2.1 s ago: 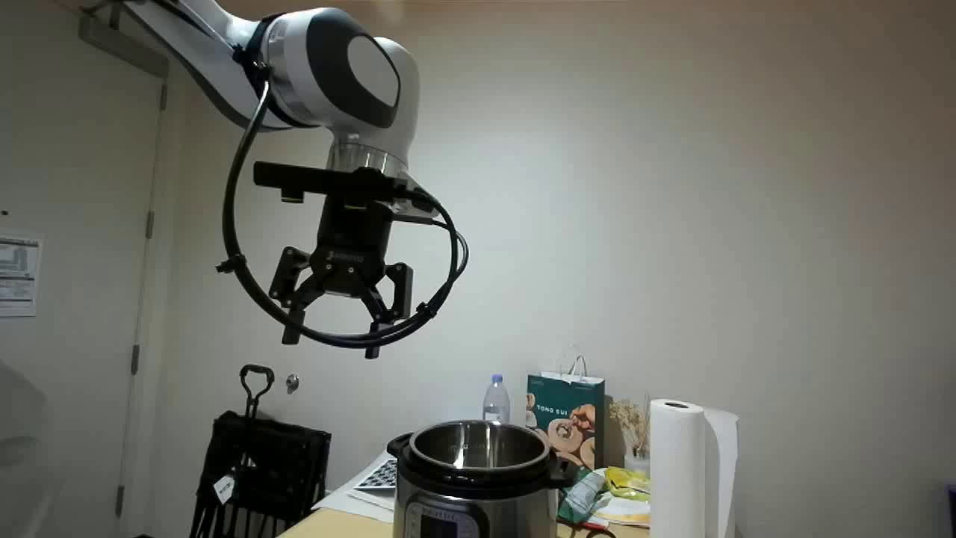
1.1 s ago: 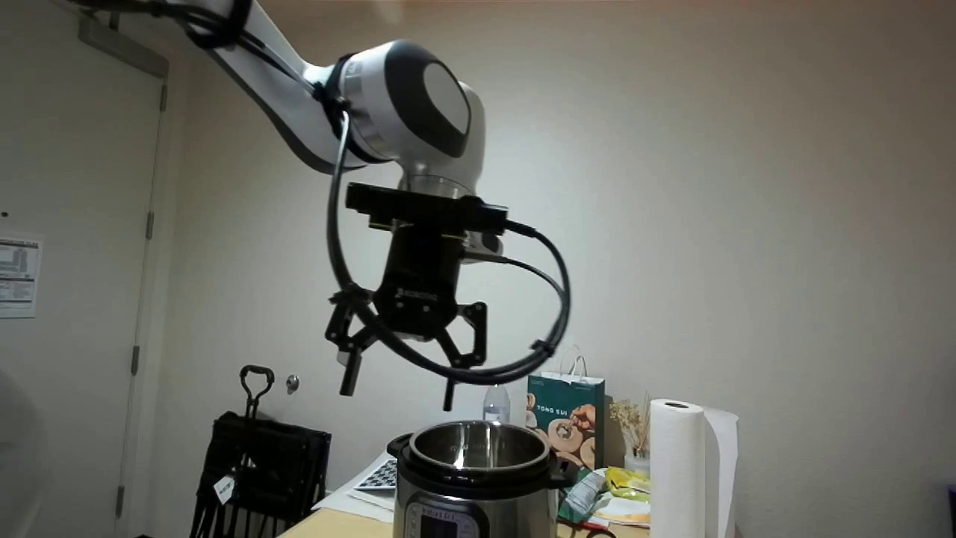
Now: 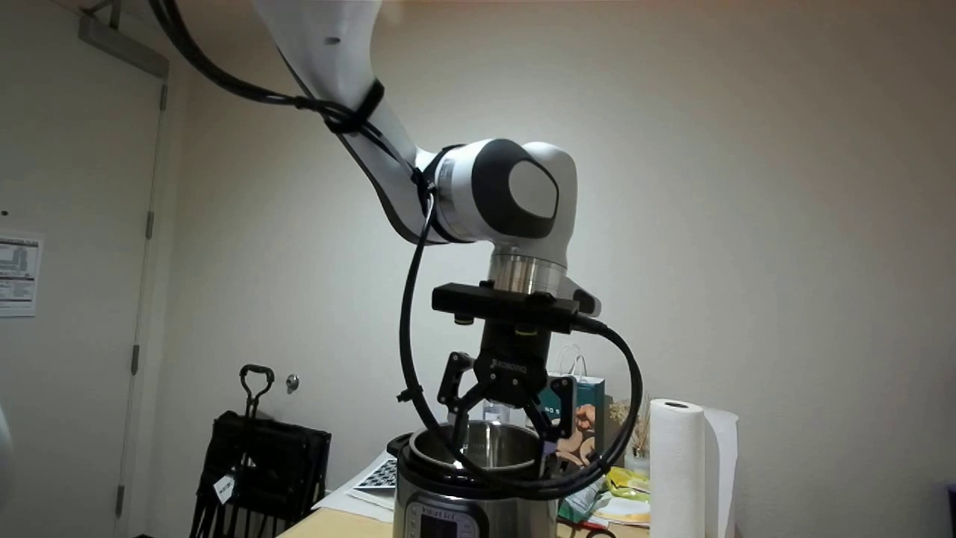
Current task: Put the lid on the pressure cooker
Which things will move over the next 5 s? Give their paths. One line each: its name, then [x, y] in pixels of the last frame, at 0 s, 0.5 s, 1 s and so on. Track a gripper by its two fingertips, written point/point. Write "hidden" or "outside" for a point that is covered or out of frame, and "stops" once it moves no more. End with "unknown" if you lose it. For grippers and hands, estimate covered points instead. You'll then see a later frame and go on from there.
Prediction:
gripper: [533, 475]/[458, 451] [553, 492]/[482, 464] outside/[525, 524] outside/[529, 527] outside outside outside outside outside outside outside

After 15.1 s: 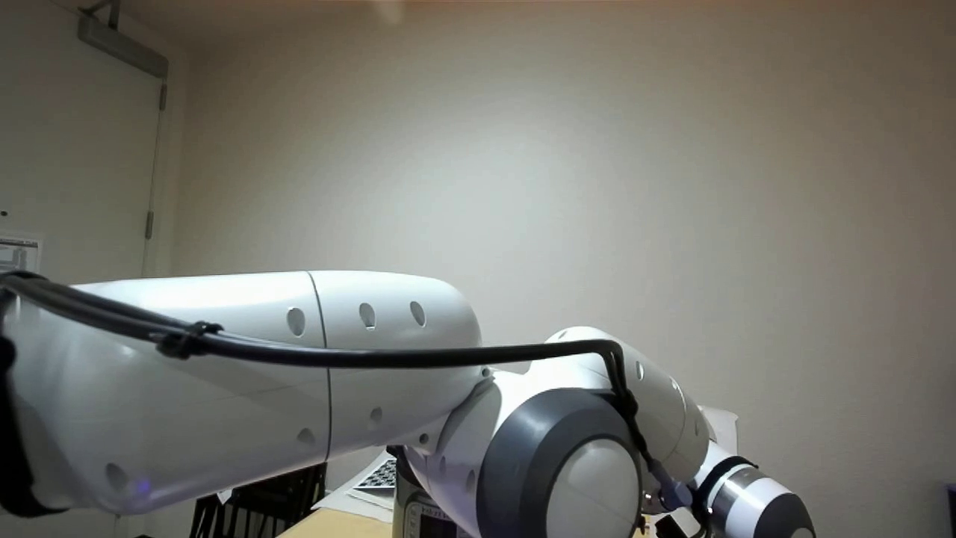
black pressure cooker lid: hidden hidden hidden hidden hidden hidden hidden [697, 513] [688, 469] [683, 451] [656, 410]
gripper: outside outside outside outside outside outside [674, 477]/[666, 474] [668, 500]/[661, 497] [661, 453]/[654, 451] [663, 416]/[656, 415] [647, 424]/[641, 422]

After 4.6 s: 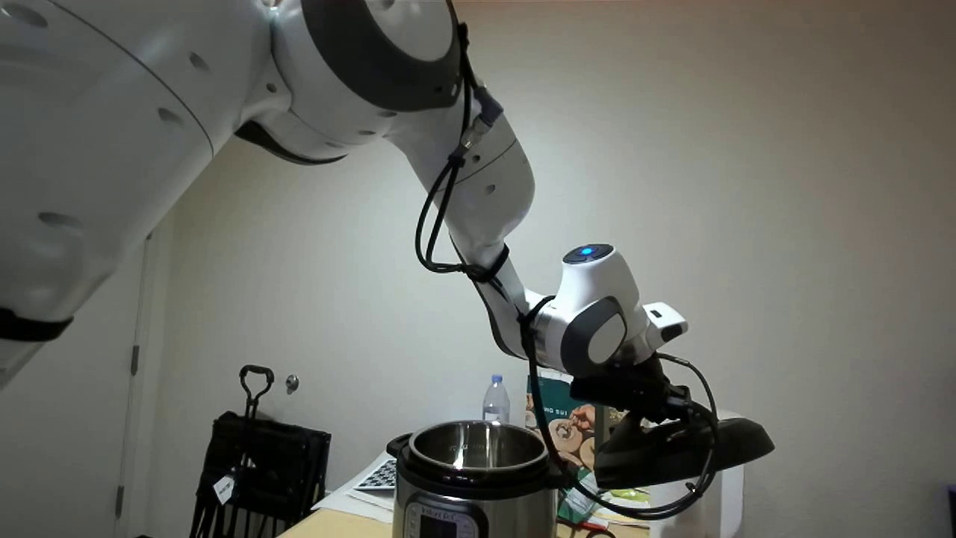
black pressure cooker lid: [683, 450] [649, 400] [615, 347] [579, 336] [546, 360] [519, 390] [491, 419] [476, 436] [476, 440] [478, 436] [479, 431]
gripper: [662, 425]/[655, 423] [639, 406]/[632, 405] [604, 325]/[599, 325] [552, 322]/[546, 321] [530, 353]/[525, 352] [481, 401]/[476, 399] [486, 402]/[481, 400] [482, 401]/[477, 398] [485, 410]/[480, 407] [491, 408]/[475, 397] [499, 385]/[466, 367]

